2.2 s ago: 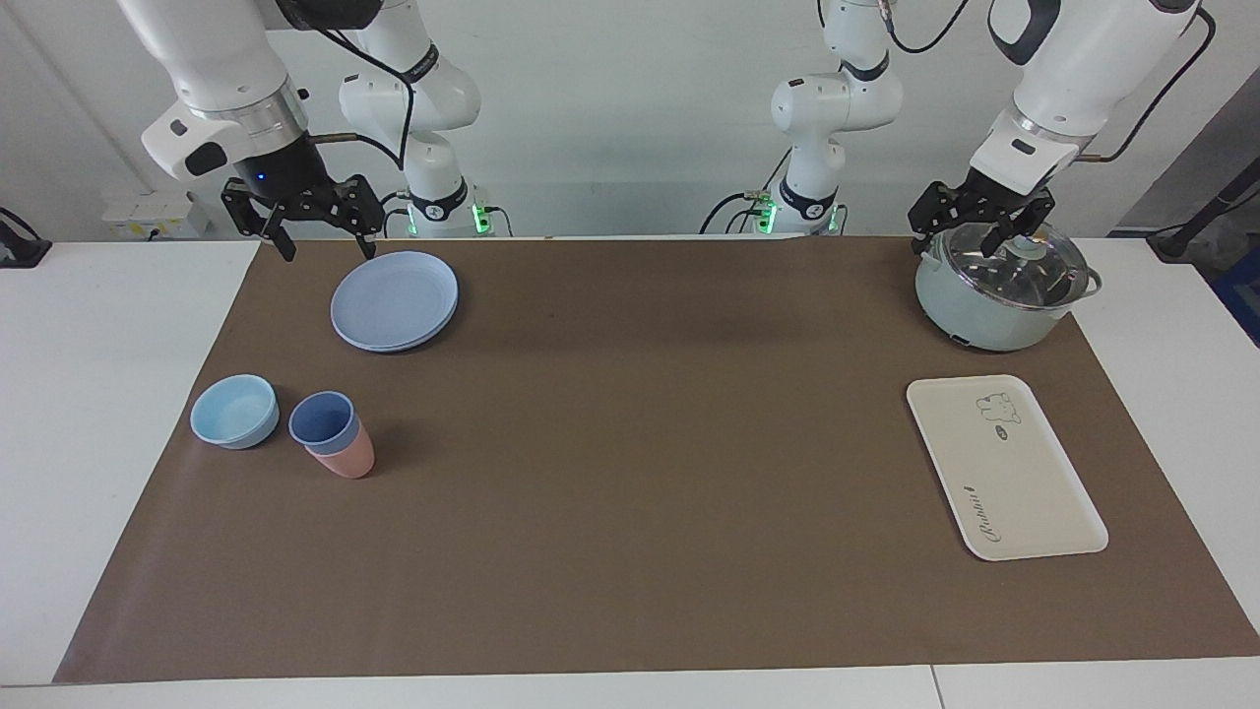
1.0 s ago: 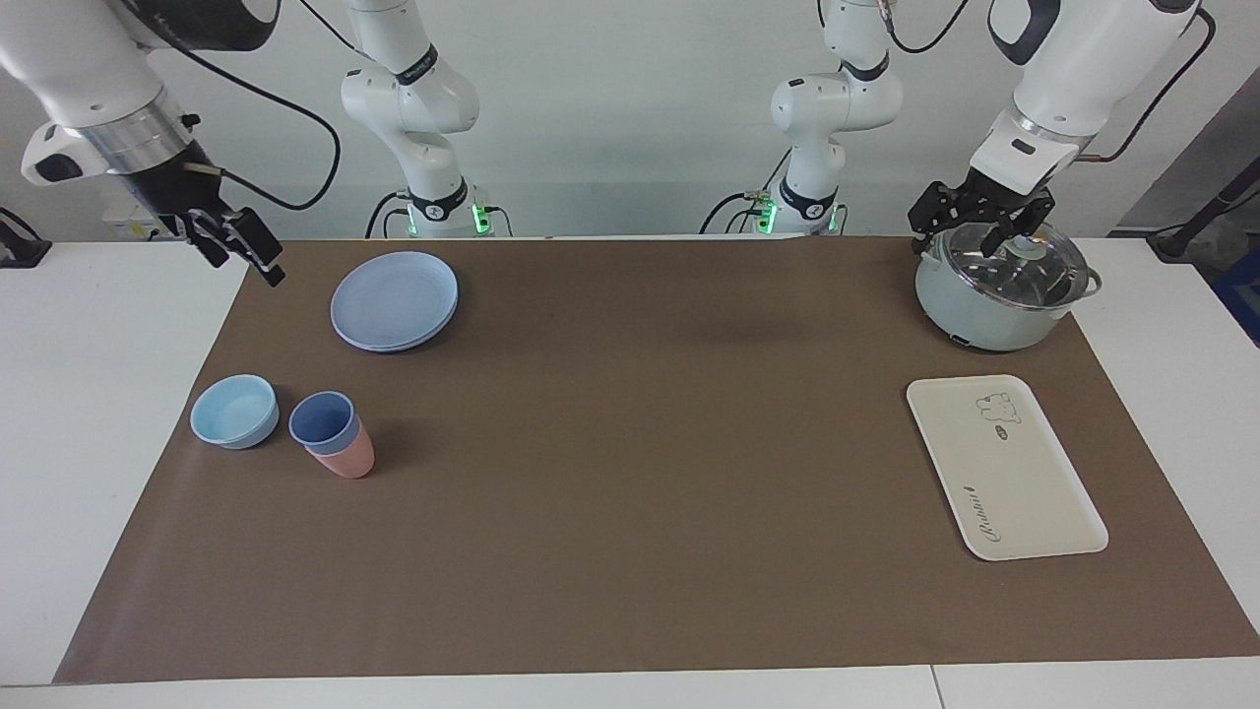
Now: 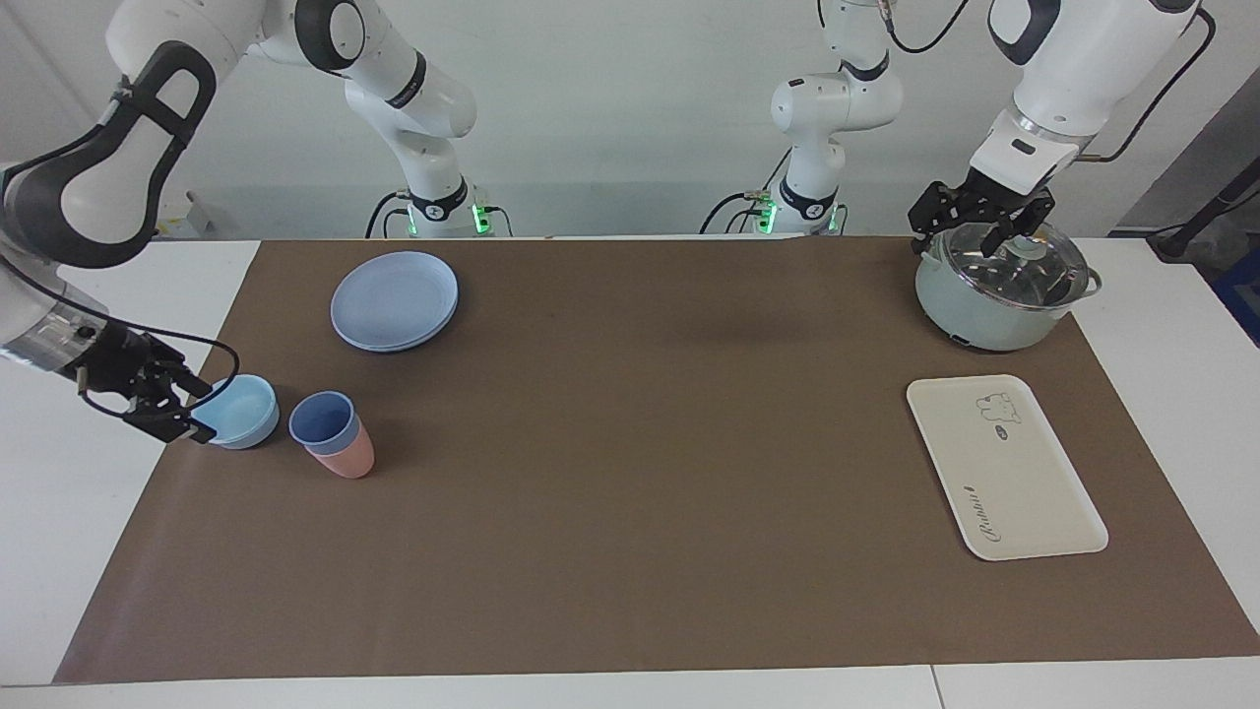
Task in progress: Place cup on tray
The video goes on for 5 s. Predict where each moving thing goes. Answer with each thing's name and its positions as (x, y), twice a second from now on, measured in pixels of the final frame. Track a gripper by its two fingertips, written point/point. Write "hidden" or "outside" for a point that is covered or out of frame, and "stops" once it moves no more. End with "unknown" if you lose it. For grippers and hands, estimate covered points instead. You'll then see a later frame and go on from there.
blue cup: (333, 431) (333, 431) (333, 431) (333, 431) (335, 430) (338, 427) (364, 410) (464, 365) (566, 326) (627, 296) (647, 283)
pink cup: (341, 443) (341, 443) (341, 443) (341, 443) (342, 442) (346, 439) (371, 425) (466, 385) (559, 346) (617, 318) (636, 308)
robot's left gripper: (920, 249)/(984, 252) (920, 249)/(984, 252) (920, 249)/(984, 252) (920, 249)/(984, 252) (920, 249)/(984, 252) (920, 249)/(984, 252) (920, 249)/(984, 252) (920, 249)/(984, 252) (920, 250)/(984, 252) (910, 283)/(974, 285) (740, 292)/(791, 284)
robot's right gripper: (207, 396)/(210, 437) (229, 454)/(236, 498) (288, 451)/(290, 498) (326, 433)/(325, 479) (349, 431)/(342, 477) (367, 433)/(357, 473) (384, 420)/(376, 461) (477, 377)/(472, 419) (568, 340)/(572, 379) (616, 315)/(619, 354) (631, 306)/(635, 344)

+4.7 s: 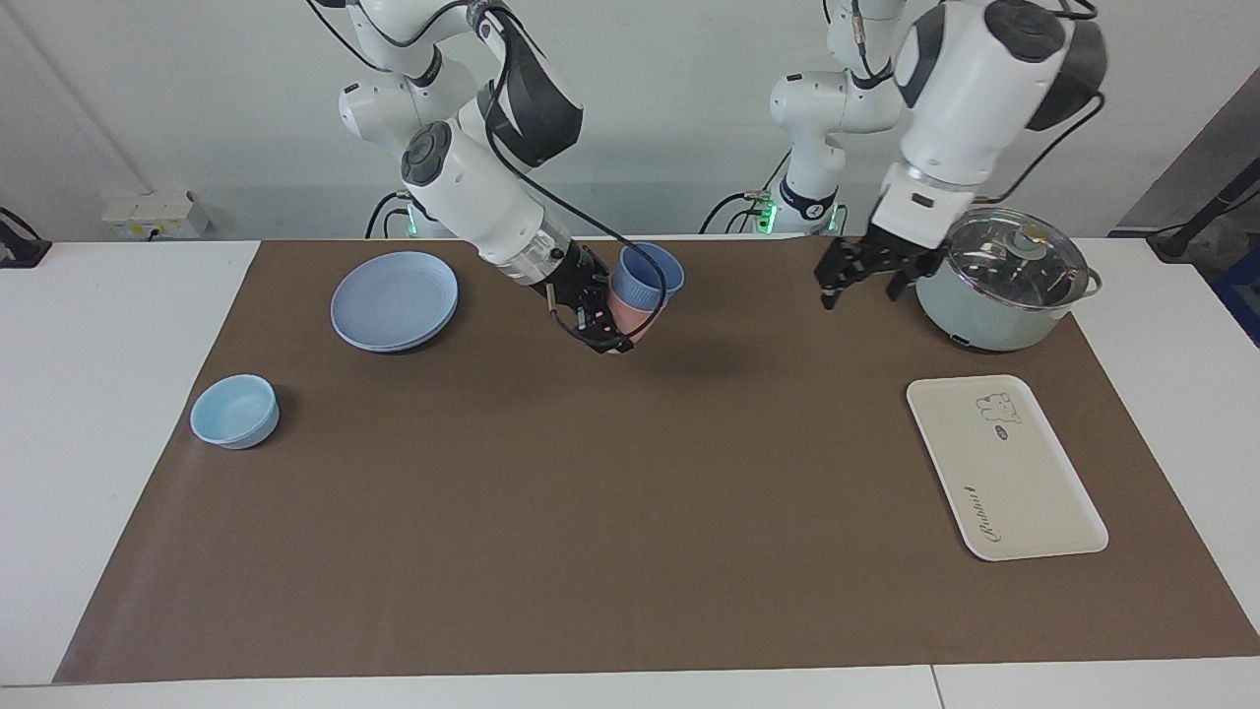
blue cup: (642, 286) (652, 282) (652, 282) (655, 280) (681, 268) (801, 269) (938, 353) (988, 409) (1004, 427) stops
pink cup: (632, 309) (640, 307) (640, 307) (640, 307) (639, 308) (611, 322) (498, 376) (408, 410) (363, 429) (353, 436) (347, 441)
robot's left gripper: (830, 303)/(890, 296) (738, 281)/(784, 275) (673, 273)/(713, 273) (684, 281)/(690, 281) (700, 253)/(702, 253) (840, 252)/(842, 252) (982, 354)/(985, 354) (1039, 412)/(1041, 412) (1031, 420)/(1050, 419) (976, 355)/(1038, 360) (879, 316)/(941, 319)
robot's right gripper: (622, 310)/(627, 348) (632, 306)/(636, 344) (632, 306)/(636, 344) (631, 308)/(636, 346) (631, 310)/(635, 348) (612, 322)/(612, 361) (499, 379)/(487, 421) (414, 412)/(399, 453) (387, 427)/(373, 466) (378, 431)/(363, 470) (367, 431)/(345, 479)

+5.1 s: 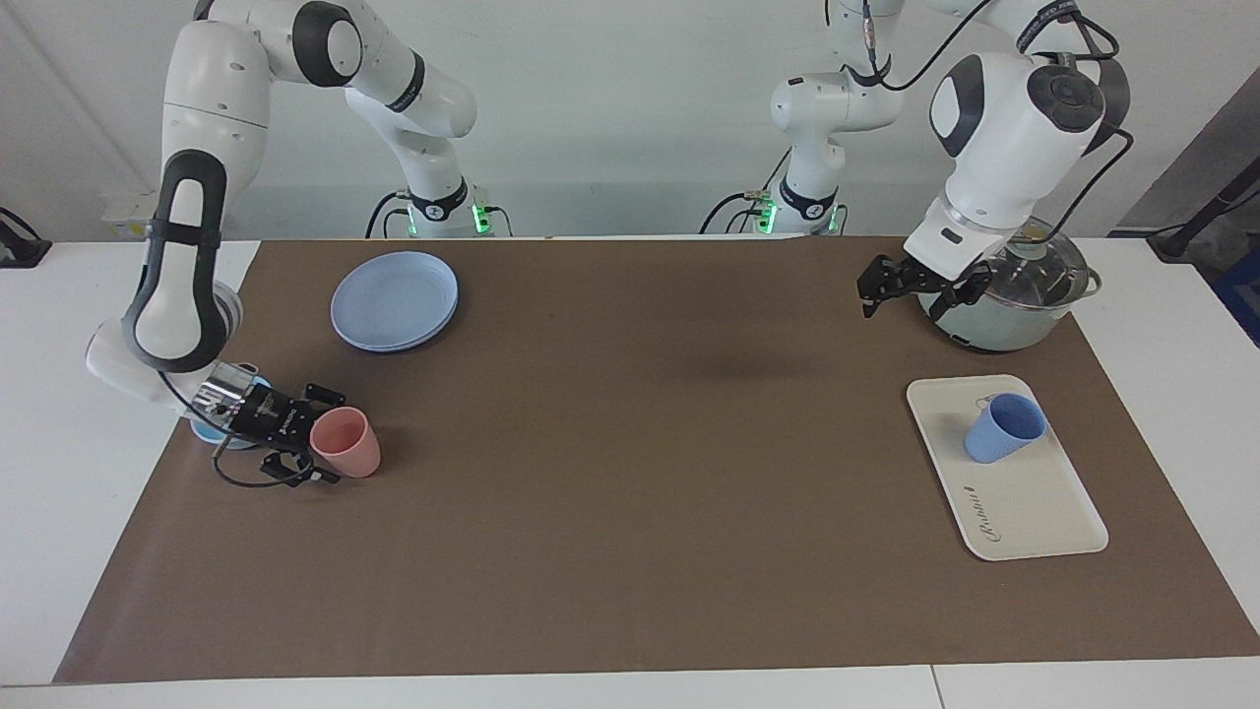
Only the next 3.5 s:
robot's left gripper: (870, 313)/(931, 316) (887, 297)/(950, 298) (895, 276)/(960, 278) stops
robot's right gripper: (363, 431)/(340, 479) (318, 418)/(303, 461) (261, 384)/(287, 414) (332, 356)/(385, 366) (353, 324)/(416, 327) (313, 293)/(382, 296) (320, 289)/(392, 289) (315, 274)/(388, 273)

